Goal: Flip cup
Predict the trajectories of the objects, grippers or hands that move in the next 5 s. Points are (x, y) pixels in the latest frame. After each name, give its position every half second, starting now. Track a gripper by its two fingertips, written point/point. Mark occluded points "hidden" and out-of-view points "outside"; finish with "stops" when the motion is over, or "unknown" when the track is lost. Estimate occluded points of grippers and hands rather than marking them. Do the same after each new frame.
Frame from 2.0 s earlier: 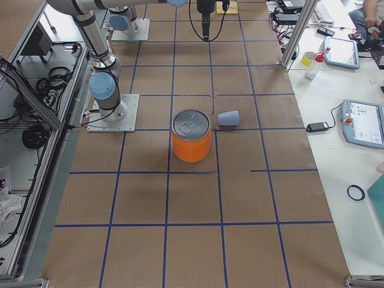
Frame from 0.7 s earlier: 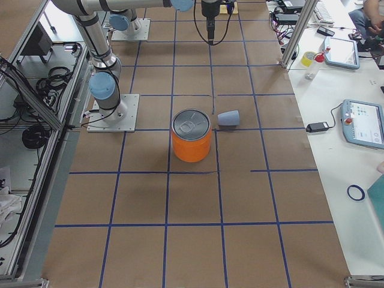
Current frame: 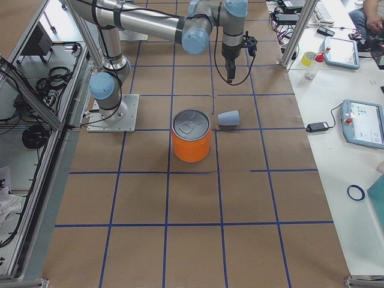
robot's right gripper: (228, 68)/(230, 82) (239, 89)/(241, 102) (235, 100)/(238, 114) (234, 109)/(236, 123) (232, 111)/(234, 125) (234, 114)/(235, 127) (236, 117)/(237, 130) (236, 117)/(236, 130) (236, 118)/(235, 131) (234, 118)/(232, 131) (232, 119)/(230, 130)

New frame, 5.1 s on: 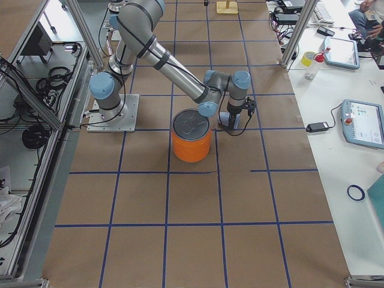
light blue cup: (229, 120) (229, 114) (229, 108) (224, 95) (219, 81) (214, 66) (213, 62) (214, 60) (214, 58) stops
robot's right gripper: (232, 119)/(230, 129) (230, 121)/(229, 125) (229, 113)/(229, 116) (226, 92)/(226, 95) (219, 75)/(220, 77) (214, 67)/(216, 69) (214, 63)/(216, 64) (213, 61)/(216, 62) (213, 58)/(216, 58) (212, 58)/(215, 58) (213, 54)/(216, 54)

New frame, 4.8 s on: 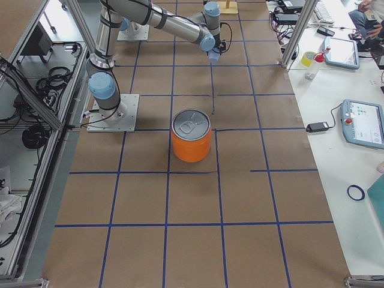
robot's left gripper: outside/(206, 6) outside/(206, 5) outside/(206, 5) outside/(206, 5) outside/(206, 6) outside/(206, 6) outside/(206, 6) outside/(205, 6) (207, 1)/(206, 8) (212, 7)/(210, 14) (216, 20)/(213, 24)
robot's right gripper: (213, 55)/(216, 55) (214, 54)/(217, 54) (215, 55)/(218, 55) (210, 54)/(220, 54) (210, 54)/(221, 53) (212, 46)/(223, 46) (215, 39)/(226, 40) (218, 33)/(228, 37) (216, 29)/(224, 40) (211, 31)/(216, 43) (213, 30)/(214, 42)

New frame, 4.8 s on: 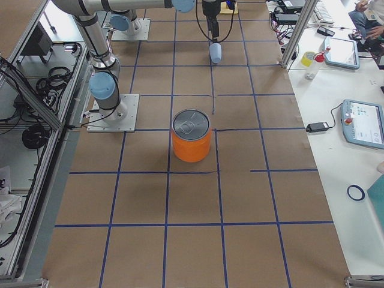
light blue cup: (215, 53) (215, 53) (215, 53) (216, 52) (216, 51) (216, 49) (219, 41) (223, 29) (226, 20) (227, 14) (228, 17)
robot's left gripper: (215, 14)/(212, 20) (218, 28)/(214, 31) (218, 39)/(215, 41) (218, 46)/(216, 47) (217, 50)/(216, 49) (217, 50)/(217, 49) (219, 43)/(219, 43) (225, 26)/(225, 26) (230, 11)/(230, 12) (228, 15)/(228, 16) (228, 20)/(228, 20)

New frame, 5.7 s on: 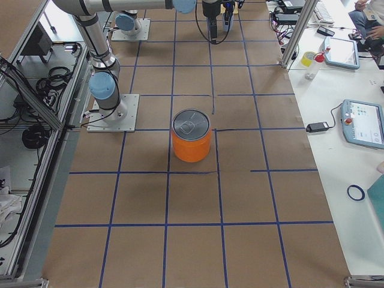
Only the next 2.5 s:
robot's left gripper: (228, 24)/(227, 25) (228, 24)/(228, 26) (233, 13)/(231, 18) outside outside outside

